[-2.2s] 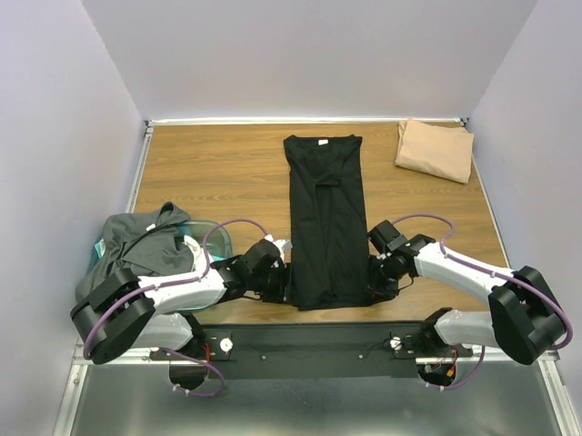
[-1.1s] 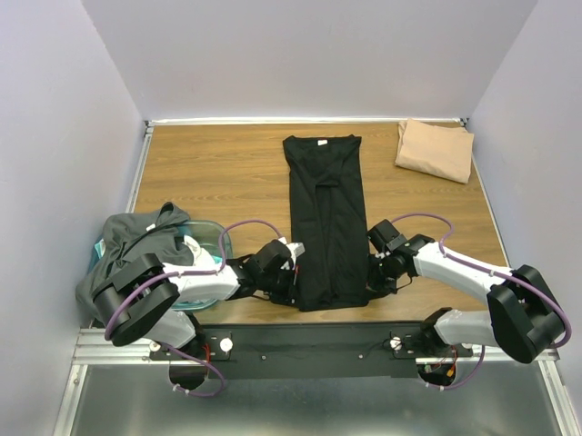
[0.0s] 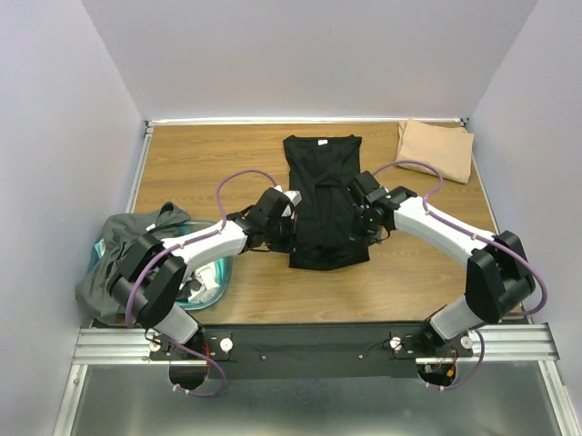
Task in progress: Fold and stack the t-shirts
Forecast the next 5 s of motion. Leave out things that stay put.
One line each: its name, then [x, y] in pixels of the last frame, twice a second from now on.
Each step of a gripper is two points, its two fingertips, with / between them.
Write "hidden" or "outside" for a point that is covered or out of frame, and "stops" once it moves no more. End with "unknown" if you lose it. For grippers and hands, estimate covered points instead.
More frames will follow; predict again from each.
black t-shirt: [326, 203] [326, 195] [327, 189] [327, 185] [326, 183] [326, 183] [326, 183] [326, 183] [326, 183] [326, 184] [324, 179]
robot's left gripper: [299, 250]/[299, 250] [298, 221]/[298, 221] [299, 193]/[299, 193] [296, 189]/[296, 189] [282, 174]/[293, 174] [284, 213]/[295, 214] [291, 220]/[302, 221] [292, 228]/[304, 228] [294, 229]/[304, 229] [299, 232]/[299, 232] [297, 198]/[297, 198]
robot's right gripper: [355, 245]/[355, 245] [353, 219]/[353, 219] [357, 195]/[357, 195] [355, 185]/[355, 185] [345, 163]/[368, 167] [352, 199]/[374, 204] [355, 215]/[373, 219] [355, 222]/[371, 226] [355, 221]/[369, 224] [359, 225]/[359, 225] [360, 201]/[360, 201]

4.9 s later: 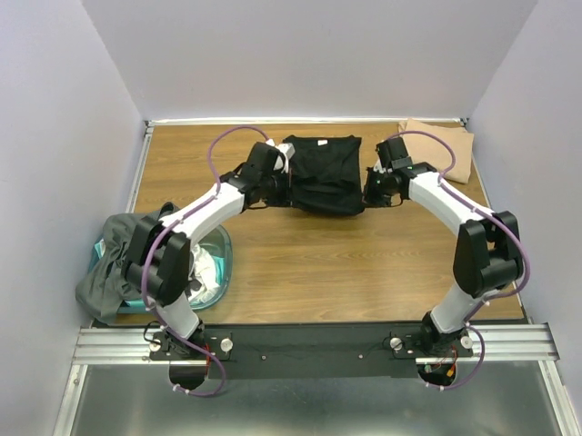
black t-shirt: [325, 175] [324, 192] [325, 221] [328, 226] [329, 228] [329, 225] [333, 212] [336, 204] stops
robot's left gripper: [297, 204]/[297, 204] [287, 226]/[287, 226] [285, 259]/[285, 259] [287, 249]/[287, 249] [286, 233]/[286, 233] [283, 218]/[283, 218] [286, 201]/[286, 201] [279, 168]/[289, 166] [277, 192]/[287, 190] [289, 192]/[302, 191] [296, 197]/[311, 195]
robot's right gripper: [360, 206]/[360, 206] [365, 218]/[365, 218] [370, 252]/[370, 252] [375, 248]/[375, 248] [376, 233]/[376, 233] [370, 215]/[370, 215] [368, 194]/[368, 194] [363, 162]/[384, 171] [368, 182]/[391, 190] [363, 197]/[386, 206] [364, 203]/[384, 211]

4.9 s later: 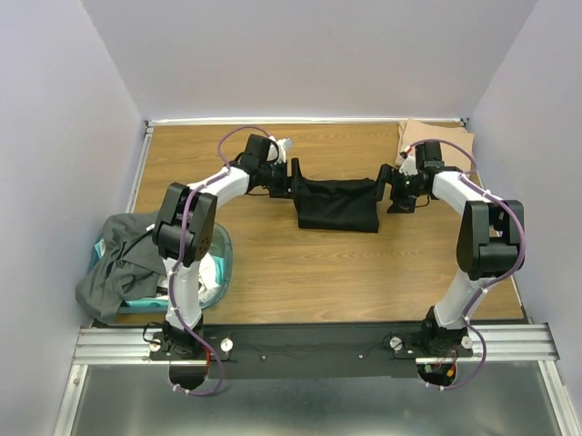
black t-shirt: [336, 204] [336, 204] [336, 204] [337, 204] [338, 204] [351, 188] [373, 163] [394, 137] [409, 133] [420, 131] [428, 130]
robot's left gripper: [295, 195]/[310, 194] [295, 201]/[311, 200] [301, 203]/[302, 203] [303, 204]/[303, 204] [304, 204]/[304, 204] [293, 201]/[308, 200] [281, 207]/[297, 205] stops
robot's right gripper: [366, 202]/[386, 210] [362, 201]/[380, 208] [360, 200]/[376, 208] [355, 198]/[366, 205] [349, 202]/[354, 204] [362, 195]/[362, 195] [382, 152]/[382, 152] [409, 126]/[409, 126] [423, 126]/[423, 126] [436, 123]/[436, 123] [447, 124]/[447, 124]

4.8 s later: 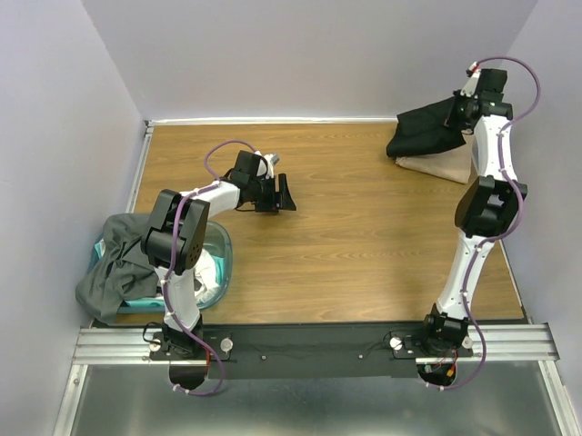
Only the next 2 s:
black t-shirt: [426, 130] [433, 131] [432, 140] [430, 147] [430, 147]
robot's left gripper: [279, 210]/[295, 208] [280, 210]/[295, 209] [280, 213]/[296, 213] [281, 204]/[297, 204] [271, 190]/[289, 191]
robot's right gripper: [443, 123]/[443, 123] [451, 124]/[451, 124] [448, 129]/[475, 135] [441, 146]/[468, 152] [388, 172]/[412, 178]

